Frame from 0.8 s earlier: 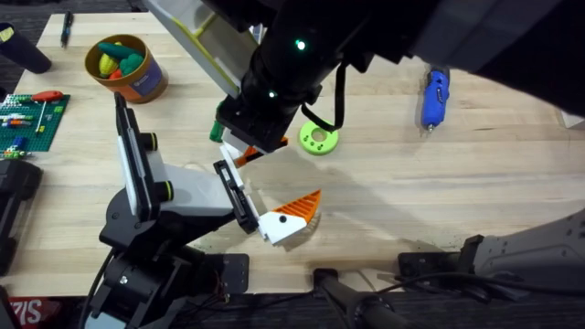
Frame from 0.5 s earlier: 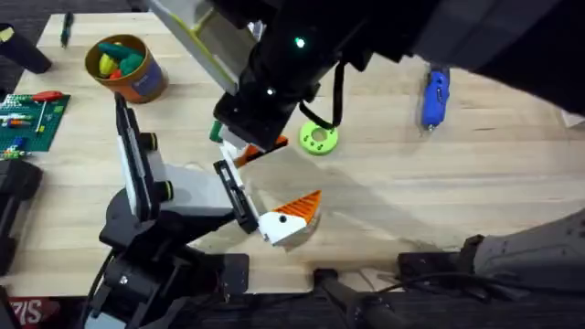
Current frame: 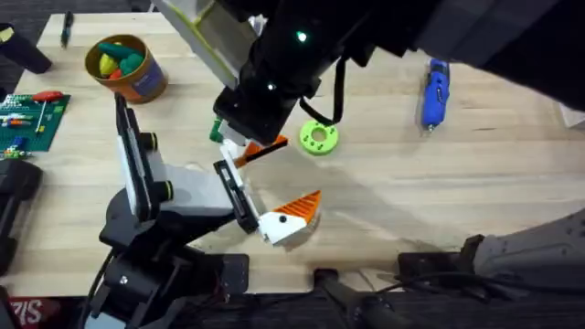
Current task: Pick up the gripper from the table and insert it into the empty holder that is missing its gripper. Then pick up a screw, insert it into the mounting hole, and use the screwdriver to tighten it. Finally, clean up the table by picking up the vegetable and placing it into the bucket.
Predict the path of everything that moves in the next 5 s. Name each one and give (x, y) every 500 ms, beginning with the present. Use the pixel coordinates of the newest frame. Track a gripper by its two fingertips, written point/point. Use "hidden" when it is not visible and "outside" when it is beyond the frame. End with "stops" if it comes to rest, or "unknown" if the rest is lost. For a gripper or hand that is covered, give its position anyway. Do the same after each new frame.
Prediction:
right gripper: (266, 68)/(281, 52) (266, 69)/(279, 55) (267, 70)/(278, 58) (263, 72)/(271, 62) (262, 72)/(270, 63) (263, 71)/(271, 62) (262, 72)/(270, 64) stops

